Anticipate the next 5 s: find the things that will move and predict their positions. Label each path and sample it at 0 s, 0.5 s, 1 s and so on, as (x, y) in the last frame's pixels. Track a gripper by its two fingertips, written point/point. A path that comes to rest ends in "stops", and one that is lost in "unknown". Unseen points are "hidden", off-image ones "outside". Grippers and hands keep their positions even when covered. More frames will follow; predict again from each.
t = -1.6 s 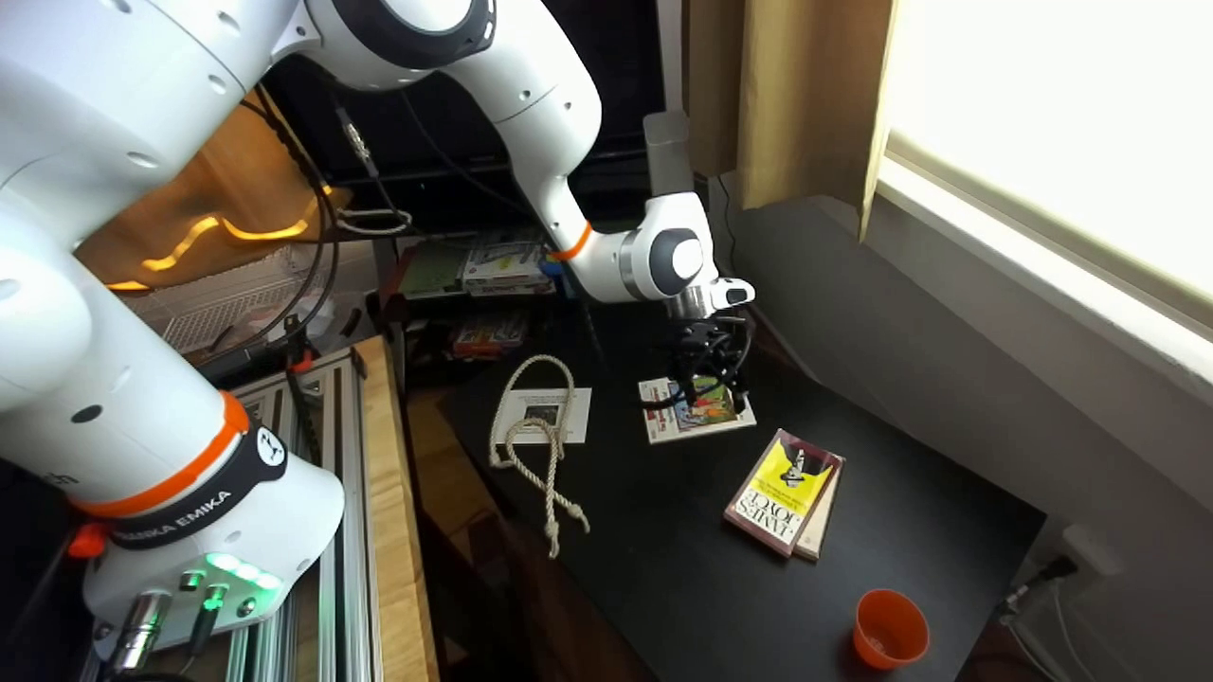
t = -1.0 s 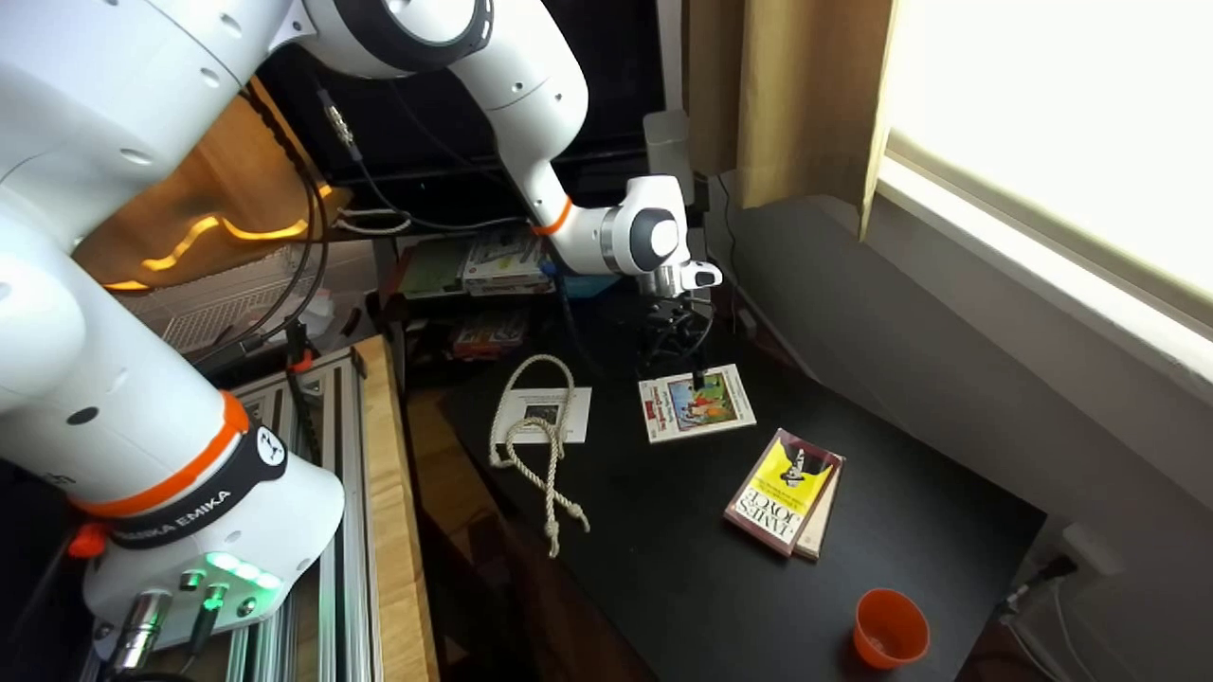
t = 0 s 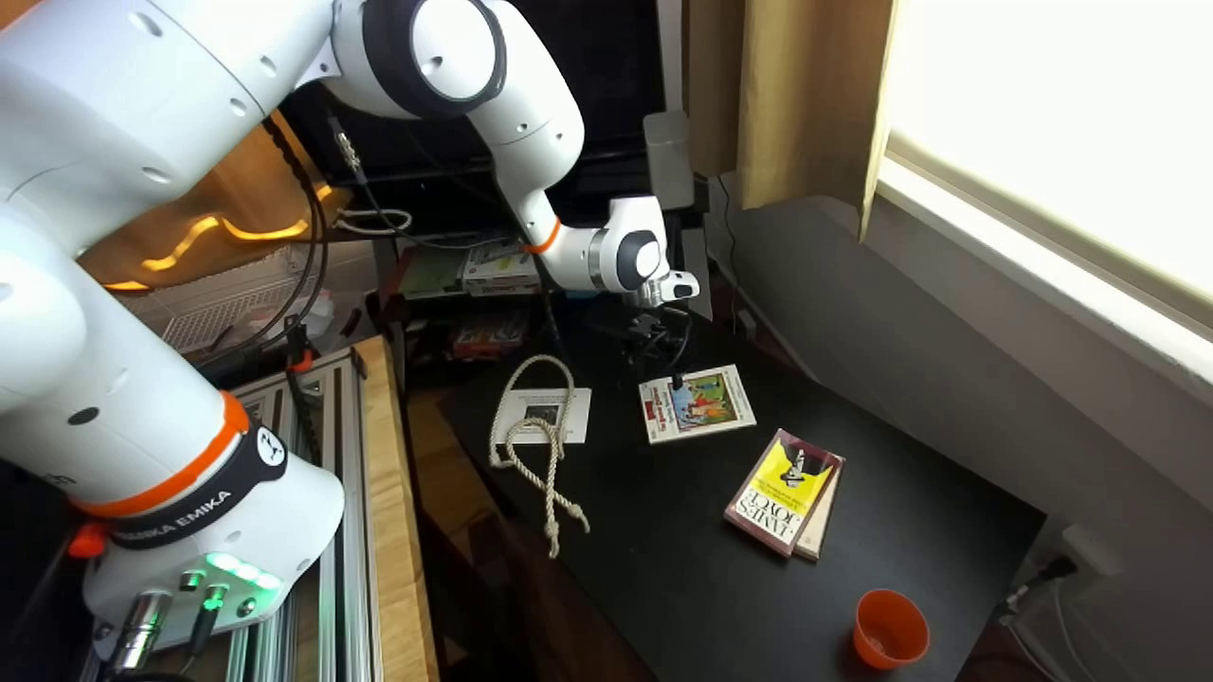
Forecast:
white book with colorful illustrated cover: (696, 404) (697, 404) (697, 404) (701, 400) (703, 405) (716, 407) (724, 401) (727, 394) (735, 393) (742, 391) (757, 399)
gripper: (679, 385)/(643, 375) (680, 388)/(645, 376) (676, 392)/(649, 383) (670, 387)/(662, 384) (667, 388)/(665, 388) (685, 389)/(682, 388) (695, 371)/(692, 371) (704, 366)/(701, 367) (716, 365)/(713, 366) (731, 354)/(728, 355) (743, 361)/(740, 363)

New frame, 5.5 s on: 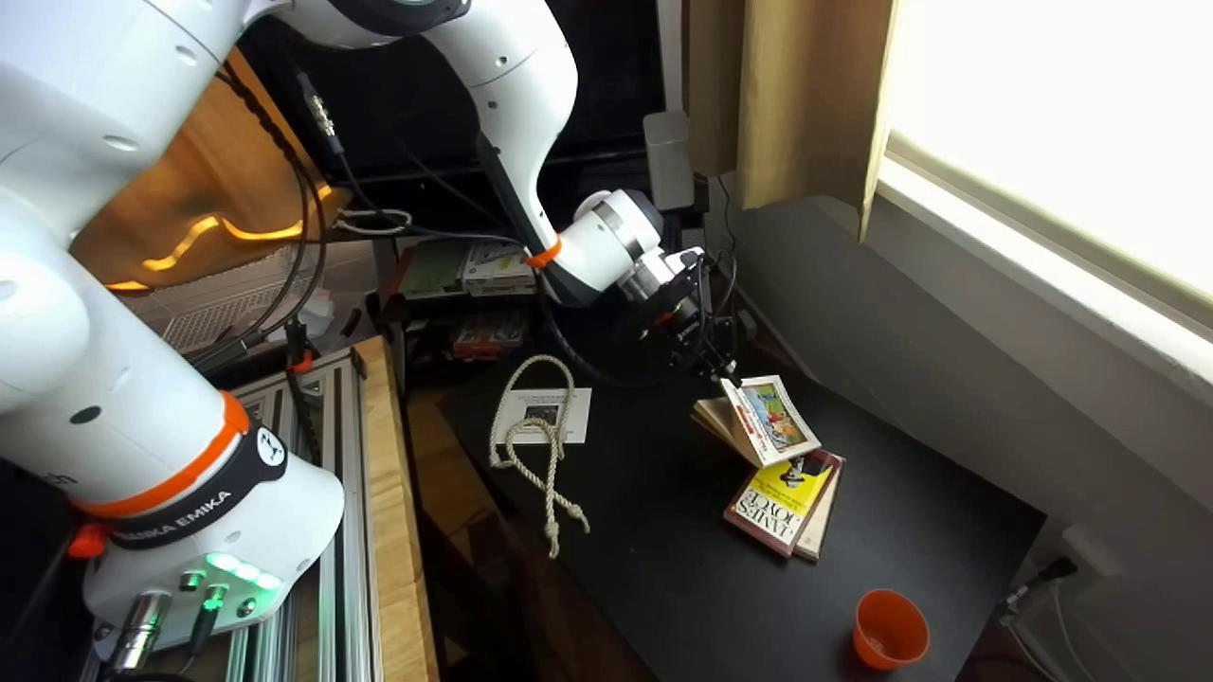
white book with colorful illustrated cover: (762, 421) (758, 445) (757, 458) (758, 453) (759, 457) (763, 463) (769, 471) (774, 479) stops
gripper: (741, 383)/(738, 385) (722, 415)/(720, 416) (722, 428)/(720, 430) (720, 427)/(717, 429) (719, 427)/(717, 428) (728, 435)/(725, 437) (731, 451)/(728, 453) (732, 463)/(730, 465) (732, 473)/(729, 475) (742, 466)/(714, 481) (751, 447)/(707, 467)

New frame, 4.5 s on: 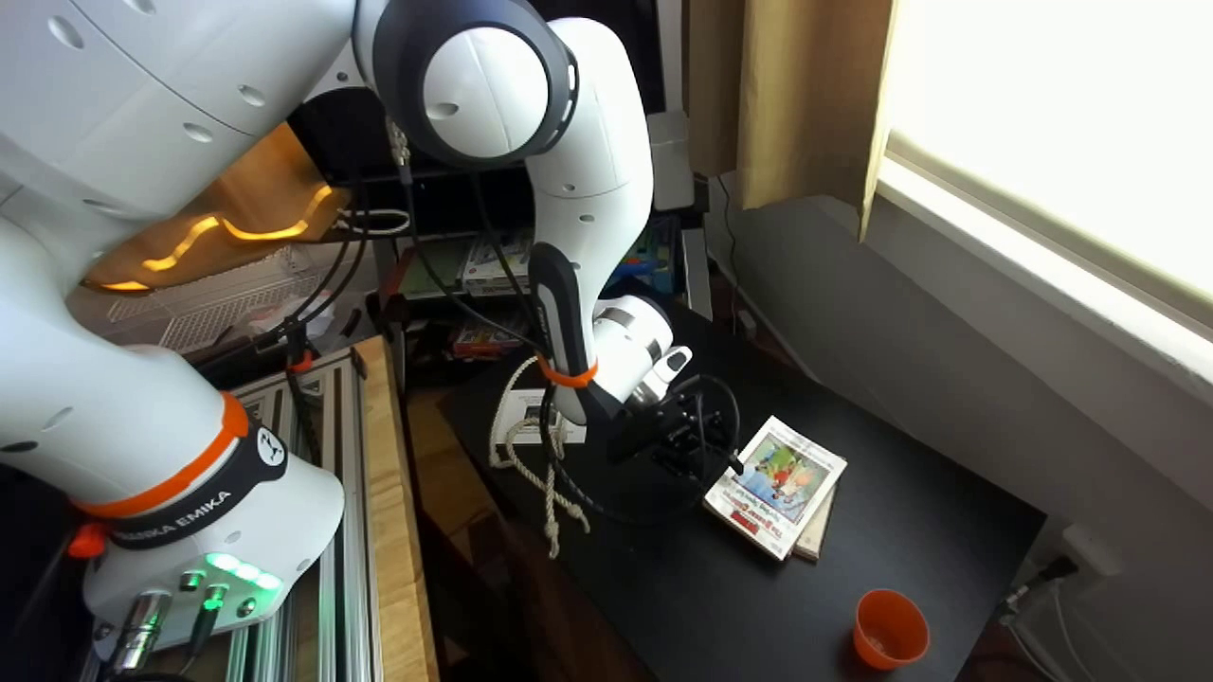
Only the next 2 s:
gripper: (742, 467)/(715, 481) (750, 448)/(706, 468) (771, 427)/(723, 440) (774, 429)/(727, 420) (758, 442)/(725, 415)

